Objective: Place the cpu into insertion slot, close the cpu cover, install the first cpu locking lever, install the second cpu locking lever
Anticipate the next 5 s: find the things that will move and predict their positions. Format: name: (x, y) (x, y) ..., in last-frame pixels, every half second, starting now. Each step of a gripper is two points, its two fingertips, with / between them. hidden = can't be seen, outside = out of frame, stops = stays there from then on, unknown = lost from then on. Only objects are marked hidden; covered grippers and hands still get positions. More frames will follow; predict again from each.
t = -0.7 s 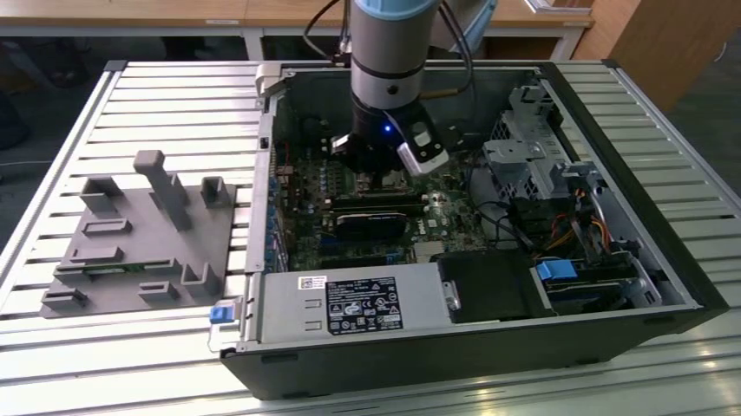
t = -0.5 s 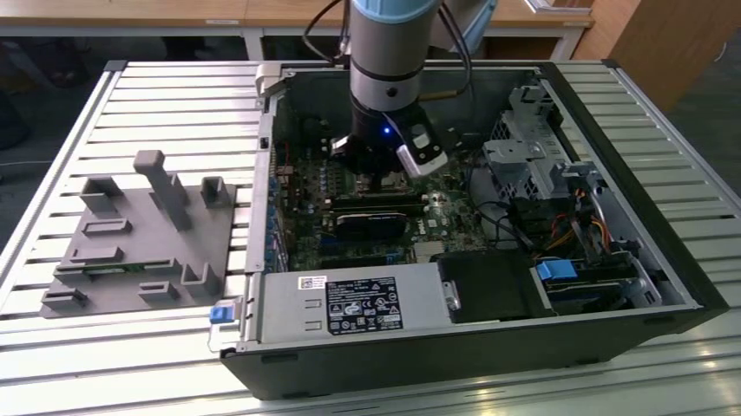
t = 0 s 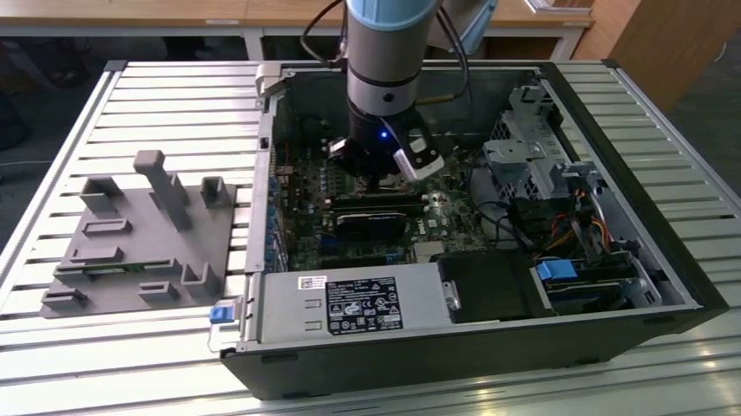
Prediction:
gripper: (374, 196)/(374, 196) (371, 197)/(371, 197) (366, 197)/(366, 197) (364, 199)/(363, 199) (363, 201)/(363, 201) stops

